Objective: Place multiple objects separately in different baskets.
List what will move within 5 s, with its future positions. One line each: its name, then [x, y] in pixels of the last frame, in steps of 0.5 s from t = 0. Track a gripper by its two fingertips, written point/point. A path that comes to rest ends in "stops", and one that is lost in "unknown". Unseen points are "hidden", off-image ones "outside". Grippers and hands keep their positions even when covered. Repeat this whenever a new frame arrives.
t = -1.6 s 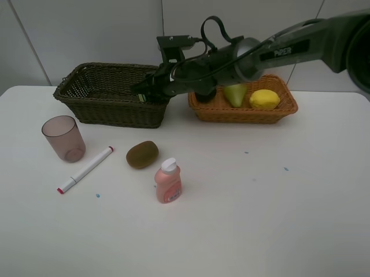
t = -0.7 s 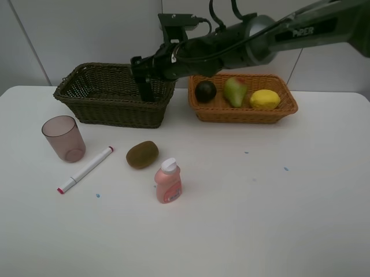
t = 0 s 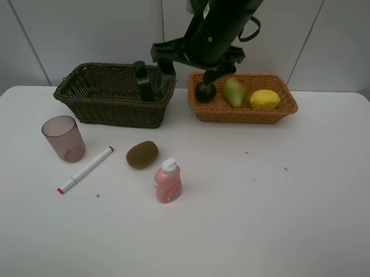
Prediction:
pink bottle with white cap: [168, 182] [168, 182] [168, 182] [168, 182] [168, 182] [168, 182] [168, 181] [168, 181] [168, 181] [164, 153] [152, 98]
right gripper: [162, 85]/[206, 83] [163, 118]/[189, 109] [163, 150]/[173, 136] [186, 183]/[185, 162] [182, 183]/[177, 162] [176, 189]/[169, 169] [174, 192]/[167, 172] [172, 193]/[166, 175] [170, 193]/[165, 177] [168, 163]/[162, 148] [159, 106]/[153, 91]

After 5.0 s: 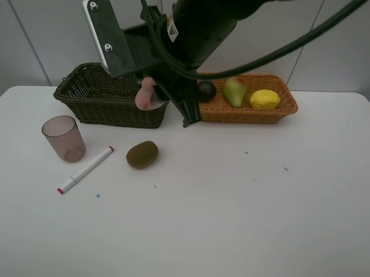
black bottle with green label: hidden hidden [145, 86] [144, 86] [142, 88] [123, 95] [119, 96] stops
pink bottle with white cap: [151, 92] [146, 72] [141, 52] [139, 53] [137, 62] [148, 69] [152, 77] [152, 86] [150, 90] stops
right gripper: [158, 100]/[151, 85] [151, 82]/[147, 66] [144, 64]/[142, 47] [141, 66]/[140, 49] [139, 74]/[139, 57] [150, 79]/[150, 63] [154, 87]/[154, 70] [154, 98]/[155, 75] [151, 102]/[156, 72] [146, 99]/[156, 70] [147, 88]/[160, 68]

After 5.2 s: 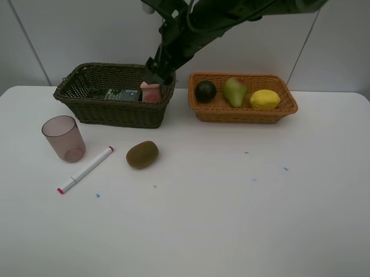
right gripper: [148, 82]/[162, 67] [173, 77]/[184, 61] [173, 98]/[184, 82] [164, 123]/[173, 105] [147, 151]/[154, 131] [139, 168]/[145, 144] [135, 172]/[144, 147] [135, 178]/[143, 151] [134, 179]/[143, 152] [134, 178]/[142, 152] [135, 172]/[139, 151]

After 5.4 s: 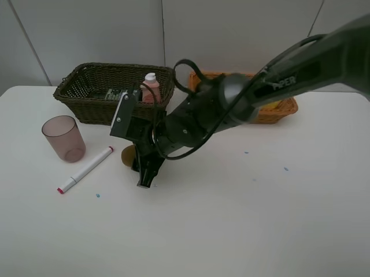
brown kiwi: [136, 155] [135, 134] [158, 81] [210, 36] [237, 32] [241, 50] [235, 72] [231, 81] [219, 91] [213, 97] [215, 97]
right gripper: [134, 168]/[139, 148] [134, 148]/[139, 128] [158, 96]/[163, 74] [207, 50]/[216, 31] [232, 43]/[243, 27] [234, 61]/[247, 47] [227, 82]/[241, 70] [223, 89]/[238, 78] [223, 91]/[236, 77] [223, 94]/[234, 77] [226, 81]/[236, 65]

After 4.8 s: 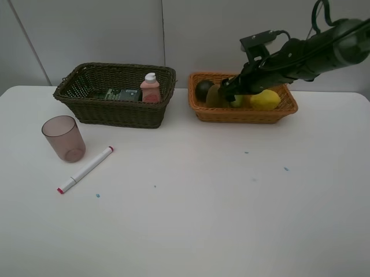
right gripper: [223, 95]/[234, 78] [230, 66]/[238, 50] [264, 52]/[272, 35] outside outside outside outside outside outside outside outside

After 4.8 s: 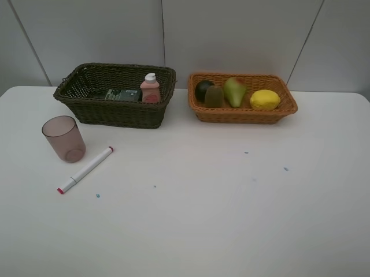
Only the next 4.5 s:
left gripper: outside outside outside outside outside [34, 94]/[1, 94] [53, 110]/[20, 111] [61, 112]/[30, 111] [60, 121]/[30, 120] [66, 138]/[39, 138]

